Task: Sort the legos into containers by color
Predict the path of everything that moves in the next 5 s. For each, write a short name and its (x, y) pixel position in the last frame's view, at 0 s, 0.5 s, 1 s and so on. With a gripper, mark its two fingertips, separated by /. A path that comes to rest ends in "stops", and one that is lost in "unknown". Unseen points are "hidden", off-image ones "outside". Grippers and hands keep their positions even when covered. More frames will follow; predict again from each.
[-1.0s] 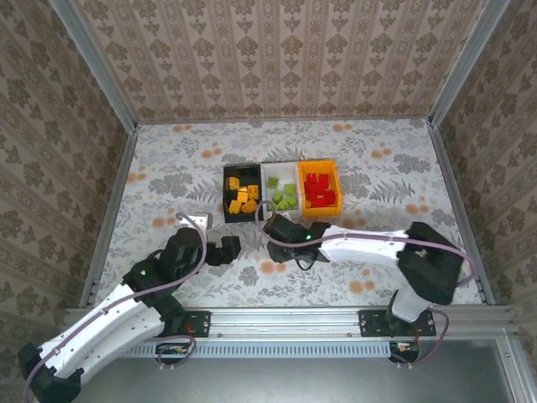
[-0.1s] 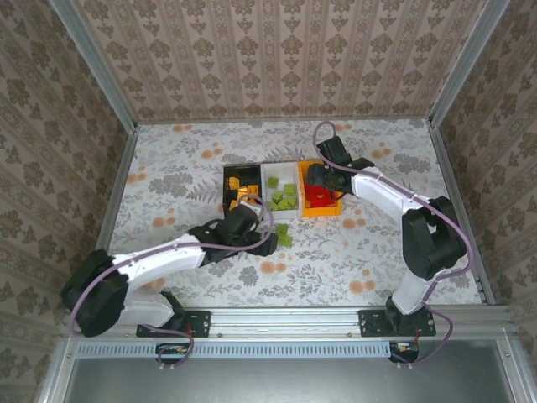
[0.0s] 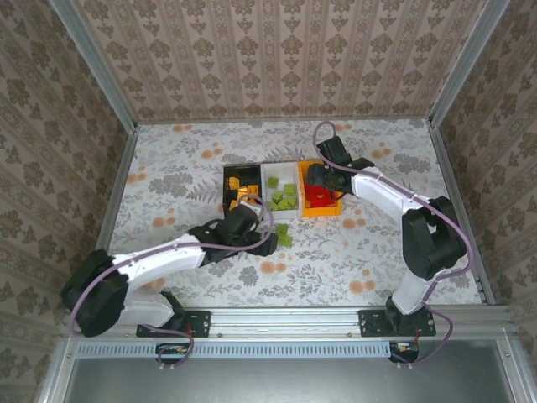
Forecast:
long green lego brick: (284, 240) (278, 247) (274, 252) (274, 252) (274, 252) (274, 252) hidden hidden hidden hidden (282, 182)
small green lego brick: (282, 229) hidden hidden hidden hidden (286, 194) stops
robot's left gripper: (246, 232)/(272, 239) (271, 221)/(291, 230) (278, 228)/(287, 232) (283, 210)/(291, 213) (281, 184)/(294, 186) (242, 165)/(272, 168) (199, 216)/(229, 216) (196, 221)/(226, 219) (194, 226)/(223, 224) (192, 226)/(222, 223) (168, 202)/(201, 196)
robot's right gripper: (313, 178)/(333, 181) (319, 181)/(343, 185) (328, 184)/(351, 189) (332, 196)/(355, 201) (318, 224)/(341, 225) (284, 251)/(307, 246) (269, 259)/(288, 253) (288, 254)/(297, 251) (285, 197)/(293, 196) (274, 177)/(297, 176) (311, 186)/(342, 188)

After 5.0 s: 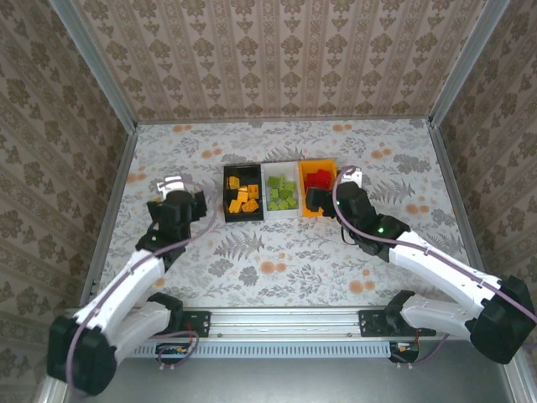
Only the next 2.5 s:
robot's left gripper: (161, 199)/(194, 193) (158, 194)/(187, 192) (157, 193)/(186, 191) stops
robot's right gripper: (314, 189)/(345, 191) (329, 186)/(360, 191) (332, 181)/(365, 183) (373, 181)/(405, 187) (366, 188)/(395, 192) (365, 187)/(395, 190)

